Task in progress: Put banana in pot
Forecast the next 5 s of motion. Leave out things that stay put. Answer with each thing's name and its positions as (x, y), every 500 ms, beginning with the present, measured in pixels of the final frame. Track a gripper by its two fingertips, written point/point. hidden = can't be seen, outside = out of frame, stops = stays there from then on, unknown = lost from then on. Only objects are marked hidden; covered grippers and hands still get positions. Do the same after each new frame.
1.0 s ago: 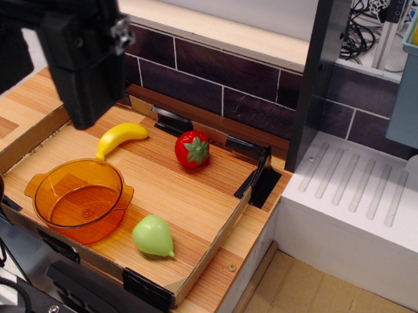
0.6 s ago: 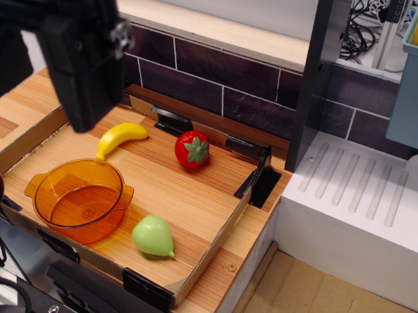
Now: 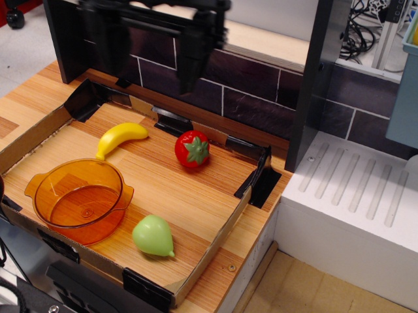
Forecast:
black robot gripper: (114, 74)/(186, 93) (154, 99)/(214, 117) (177, 116)/(231, 135) (177, 116)/(230, 135) (176, 113)/(229, 133) (174, 109)/(227, 129) (129, 90)/(175, 109) (101, 99)/(141, 118) (99, 123)/(136, 142) (106, 136)/(139, 154) (110, 142)/(129, 152)

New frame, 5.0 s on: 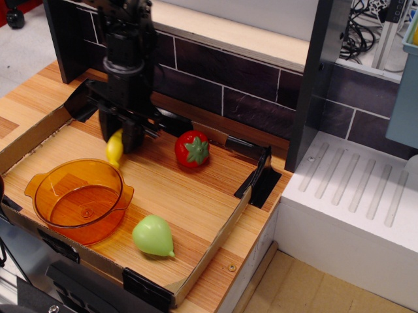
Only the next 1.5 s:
yellow toy banana: (118, 143) (108, 114) (93, 136) (82, 171)
black robot gripper: (110, 142)/(129, 152) (99, 112)/(122, 123) (86, 132)/(109, 145) (76, 165)/(99, 179)

